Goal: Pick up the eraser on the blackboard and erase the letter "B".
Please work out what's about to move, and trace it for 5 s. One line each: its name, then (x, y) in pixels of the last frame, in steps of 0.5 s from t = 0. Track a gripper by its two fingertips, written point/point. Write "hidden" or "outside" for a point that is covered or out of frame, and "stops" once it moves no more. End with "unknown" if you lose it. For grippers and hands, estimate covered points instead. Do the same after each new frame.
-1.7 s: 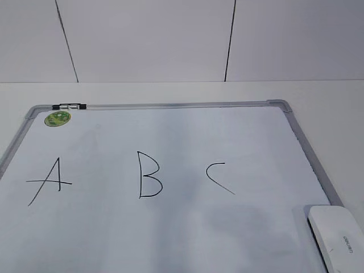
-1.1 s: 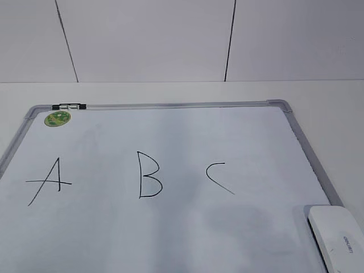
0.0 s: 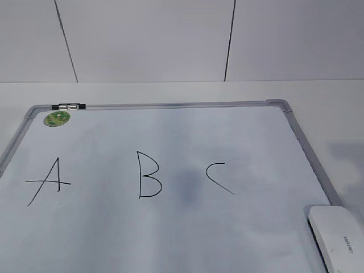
robot's left gripper: outside outside (0, 142)/(14, 143) (11, 157)/(24, 158) (15, 165)/(28, 166) (17, 165)/(28, 166) (23, 165)/(25, 165) stops
robot's right gripper: outside outside outside outside outside outside outside outside outside (341, 251)/outside (322, 241)/outside

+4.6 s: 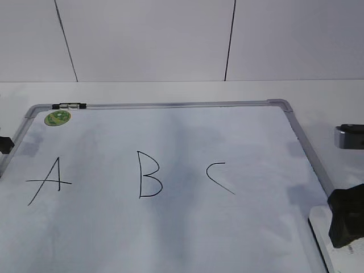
white board eraser: (343, 244) (343, 244) (343, 244) (343, 244) (343, 244) (344, 244) (344, 244) (344, 245) (341, 233) (325, 171) (260, 149)
robot's right gripper: (338, 247)/outside (322, 244)/outside (325, 257)/outside (322, 253)/(363, 252) (324, 255)/(362, 254) (325, 255)/(361, 253) (326, 256)/(361, 254) (325, 257)/(360, 255) (320, 233)/(356, 231) (307, 175)/(343, 175) (234, 130)/(265, 124)

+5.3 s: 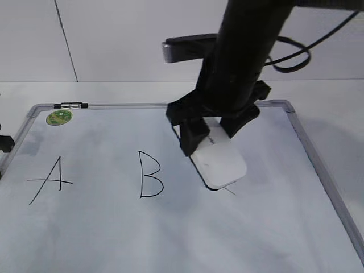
white board eraser: (209, 152) (164, 170) (146, 177) (146, 188) (146, 189) (146, 189) (147, 187) (153, 174) (165, 155) (170, 148) (155, 161)
robot's left gripper: (25, 165)/(27, 165) (24, 167)/(27, 167) (24, 170)/(26, 170) (24, 170)/(27, 170) (25, 170)/(27, 170) (25, 170)/(27, 170) (25, 170)/(27, 170) (26, 170)/(28, 170) (28, 170)/(30, 170) (28, 170)/(30, 170) (26, 172)/(29, 172)
robot's right gripper: (188, 149)/(216, 138) (143, 169)/(165, 151) (133, 187)/(146, 162) (134, 199)/(146, 174) (136, 201)/(148, 176) (138, 200)/(150, 175) (139, 199)/(153, 175) (143, 181)/(160, 163) (153, 155)/(173, 142) (158, 148)/(178, 135) (144, 159)/(164, 143)

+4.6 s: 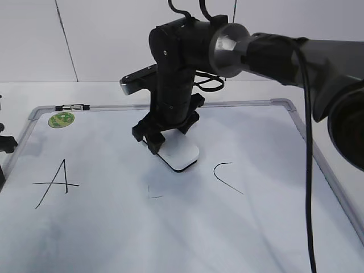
white board eraser: (171, 148) (151, 164) (145, 168) (159, 154) (172, 147) (181, 145) (172, 160) (149, 186) (142, 202) (147, 209) (147, 209)
robot's right gripper: (158, 149)/(178, 136) (135, 164)/(156, 148) (122, 173)/(144, 157) (139, 157)/(160, 145) (162, 143)/(183, 134) (164, 144)/(185, 135) (158, 124)/(181, 116) (117, 175)/(143, 158) (123, 198)/(145, 175) (130, 217)/(150, 192) (133, 217)/(153, 193)

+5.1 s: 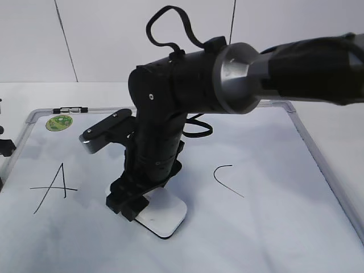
white board eraser: (147, 208) (180, 175) (175, 175) (162, 182) (149, 189) (147, 189) (150, 183) (146, 182) (138, 180) (168, 158) (193, 140)
robot's right gripper: (134, 214)/(155, 191) (168, 176)/(188, 162) (156, 183)/(176, 166) (101, 229)/(122, 201) (106, 221)/(128, 195) (150, 178)/(171, 162) (145, 177)/(166, 160) (126, 190)/(146, 168) (124, 181)/(144, 162) (167, 147)/(187, 136) (180, 146)/(200, 135)

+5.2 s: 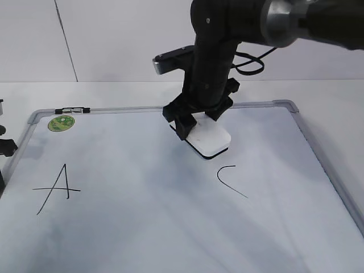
white board eraser: (201, 134) (218, 113) (257, 119) (308, 143) (322, 154) (314, 165) (313, 171) stops
robot's right gripper: (183, 135)/(204, 124) (200, 108)/(225, 98) (234, 99)/(260, 91) (285, 136)/(316, 128) (300, 147)/(330, 144) (293, 161)/(321, 158) (294, 166)/(321, 162) (293, 167)/(321, 162) (293, 167)/(321, 162) stops

